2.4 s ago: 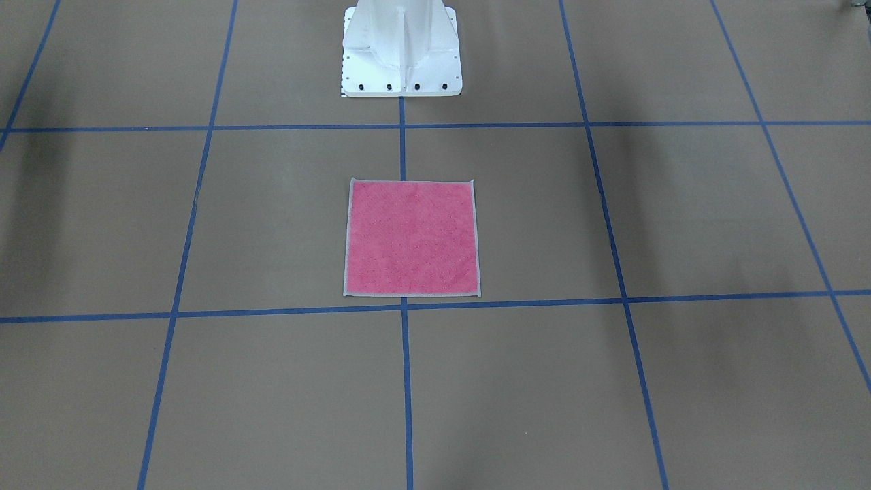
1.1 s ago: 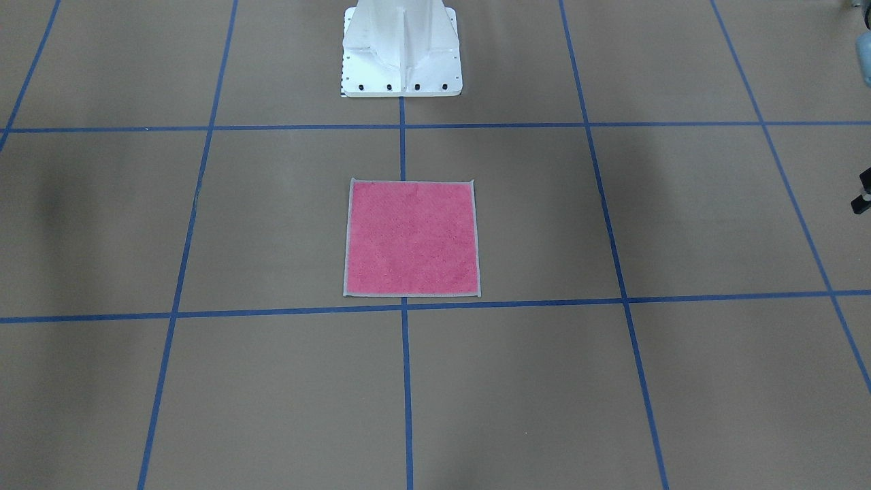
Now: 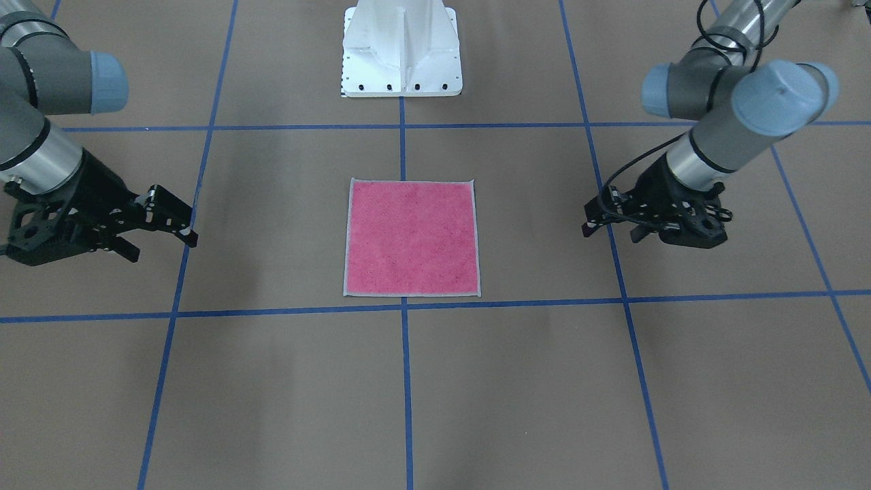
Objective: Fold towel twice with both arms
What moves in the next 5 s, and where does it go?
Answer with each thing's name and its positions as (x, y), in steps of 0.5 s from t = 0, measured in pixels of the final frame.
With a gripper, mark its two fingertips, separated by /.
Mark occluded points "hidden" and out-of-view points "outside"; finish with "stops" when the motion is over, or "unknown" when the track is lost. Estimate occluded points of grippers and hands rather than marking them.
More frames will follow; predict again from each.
robot's left gripper: (631, 239)/(587, 233) (525, 208)/(486, 209) (492, 189)/(454, 190) (483, 187)/(448, 187) (482, 189)/(451, 191) (478, 189)/(452, 190) (474, 189)/(454, 190) (471, 191)/(458, 191) (465, 190)/(465, 190) stops
robot's right gripper: (194, 243)/(139, 257) (269, 218)/(223, 226) (299, 201)/(255, 209) (309, 195)/(265, 204) (310, 194)/(267, 204) (310, 195)/(267, 204) (310, 194)/(267, 204) (310, 195)/(267, 204) (311, 194)/(269, 203) (341, 187)/(300, 194) (369, 189)/(329, 194)

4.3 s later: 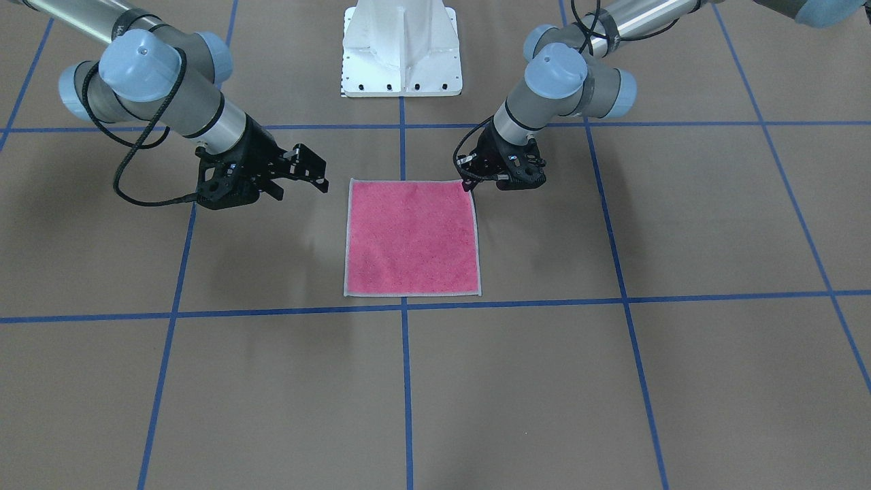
pink and grey towel: (412, 237) (412, 237) (412, 237) (412, 237) (412, 237) (412, 237) (412, 238) (412, 241) (412, 245) (412, 253) (412, 262)
robot's left gripper: (464, 189)/(464, 189) (463, 188)/(463, 188) (463, 188)/(462, 188) (463, 188)/(462, 188) (463, 188)/(463, 188) (463, 188)/(463, 188) (461, 187)/(461, 187) (450, 187)/(450, 187) (459, 205)/(459, 205) (464, 230)/(463, 230) (476, 249)/(476, 249)
robot's right gripper: (326, 189)/(285, 197) (365, 187)/(325, 192) (371, 188)/(332, 192) (374, 183)/(337, 187) (370, 185)/(343, 187) (367, 187)/(345, 189) (357, 187)/(357, 187) (360, 185)/(359, 185) (356, 208)/(356, 208) (357, 234)/(357, 234) (347, 256)/(346, 256)

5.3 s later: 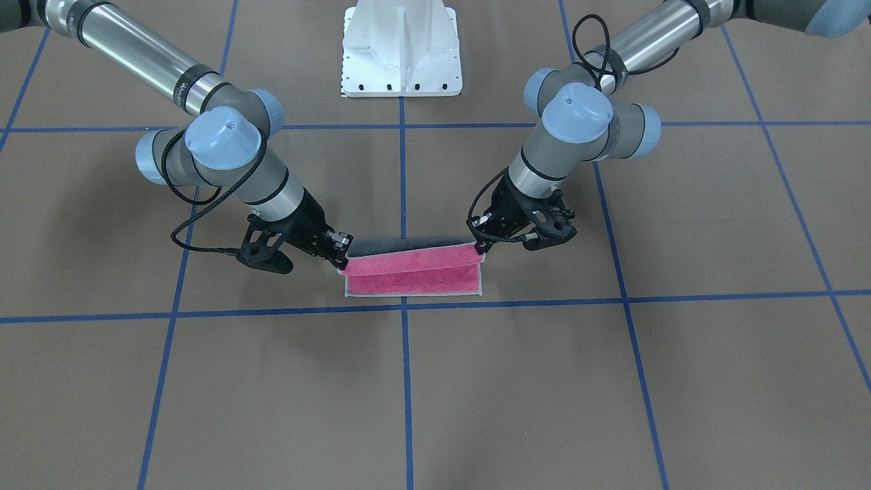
robot's left gripper: (478, 252)/(478, 252) (479, 252)/(478, 252) (480, 254)/(480, 254) (479, 257)/(479, 257) (479, 262)/(478, 262) (492, 259)/(461, 266) (487, 251)/(449, 262) (474, 241)/(437, 253) (462, 252)/(424, 264) (459, 264)/(421, 276) (450, 276)/(412, 289)
robot's right gripper: (344, 267)/(344, 267) (351, 269)/(351, 268) (350, 270)/(349, 270) (348, 272)/(348, 272) (350, 272)/(349, 272) (365, 275)/(332, 270) (359, 280)/(318, 273) (325, 292)/(284, 284) (303, 297)/(261, 289) (289, 298)/(248, 291) (285, 299)/(244, 291)

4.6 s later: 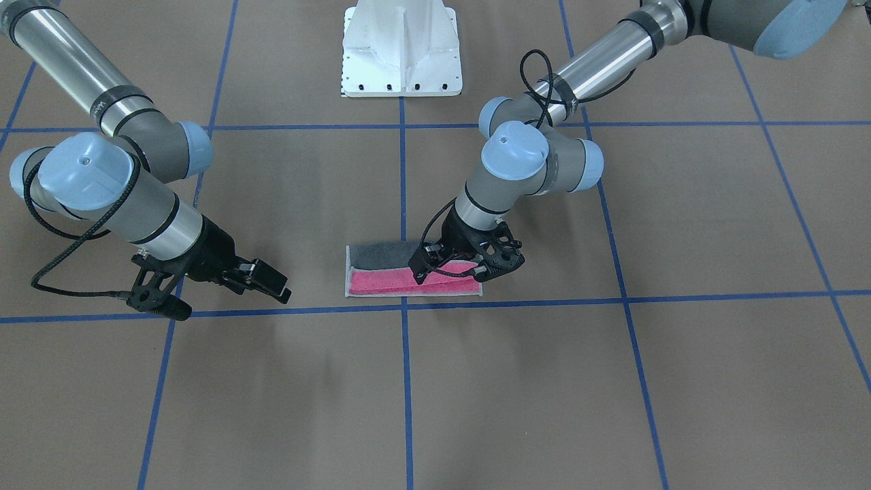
robot's left gripper: (456, 268)/(418, 281) (447, 278)/(408, 292) (433, 289)/(392, 303) (426, 297)/(384, 312) (451, 317)/(408, 334) (496, 324)/(454, 341) (512, 324)/(471, 341) stops
robot's right gripper: (287, 299)/(246, 291) (284, 299)/(243, 291) (283, 298)/(242, 290) (276, 299)/(235, 292) (306, 284)/(266, 275) (361, 278)/(324, 258) (379, 276)/(345, 252) (377, 274)/(344, 248) (374, 274)/(343, 250) (372, 272)/(346, 251) (367, 268)/(350, 255)

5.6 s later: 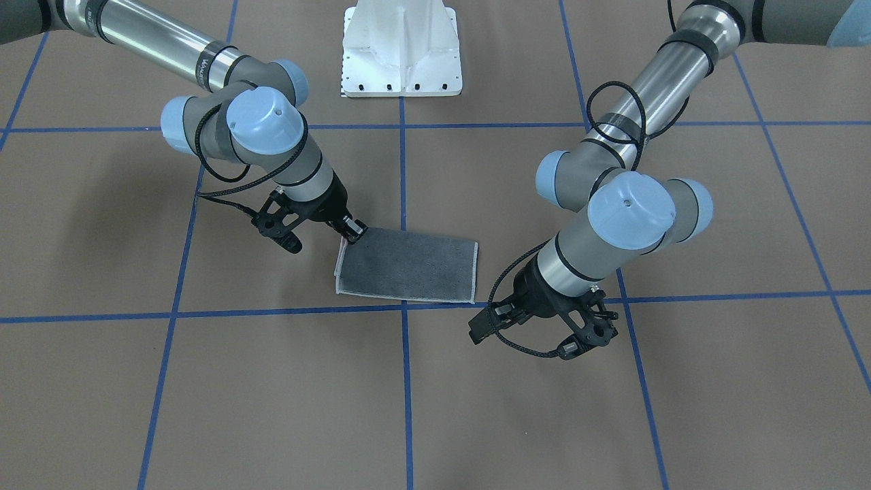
pink and grey towel: (407, 265) (419, 235) (430, 214) (441, 193) stops
robot's left gripper: (516, 322)/(475, 339) (521, 322)/(481, 339) (527, 324)/(487, 341) (529, 326)/(489, 343) (558, 325)/(520, 344) (592, 266)/(559, 281) (527, 174)/(498, 186) (472, 124)/(441, 134) (468, 123)/(437, 133) (460, 132)/(429, 143) (456, 136)/(431, 145)
robot's right gripper: (355, 241)/(354, 241) (394, 186)/(393, 186) (436, 145)/(435, 145) (466, 144)/(442, 139) (446, 169)/(405, 158) (330, 229)/(286, 222) (287, 251)/(241, 247) (283, 258)/(237, 253) stops

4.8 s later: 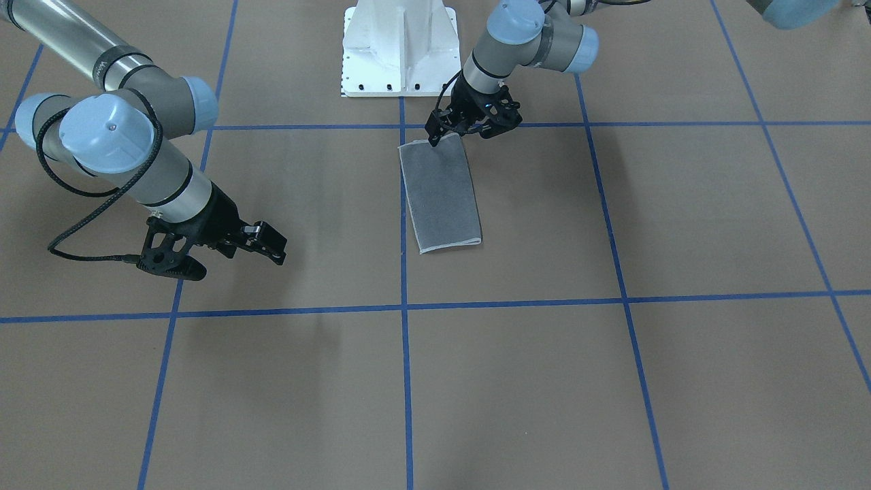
pink and grey towel: (441, 193) (441, 193) (441, 194) (447, 207) (453, 221) (460, 236) (461, 245) (461, 253) (460, 261) stops
robot's left gripper: (458, 134)/(429, 144) (456, 138)/(432, 147) (444, 143)/(440, 145) (426, 144)/(425, 145) (441, 185)/(441, 186) (466, 219)/(466, 219) (462, 226)/(461, 226) (453, 253)/(453, 254) (460, 272)/(460, 273) (459, 274)/(443, 292) (475, 279)/(450, 308)
robot's right gripper: (281, 261)/(236, 255) (280, 263)/(235, 257) (282, 262)/(237, 256) (284, 262)/(239, 256) (290, 260)/(245, 254) (293, 259)/(248, 254) (296, 261)/(251, 255) stops

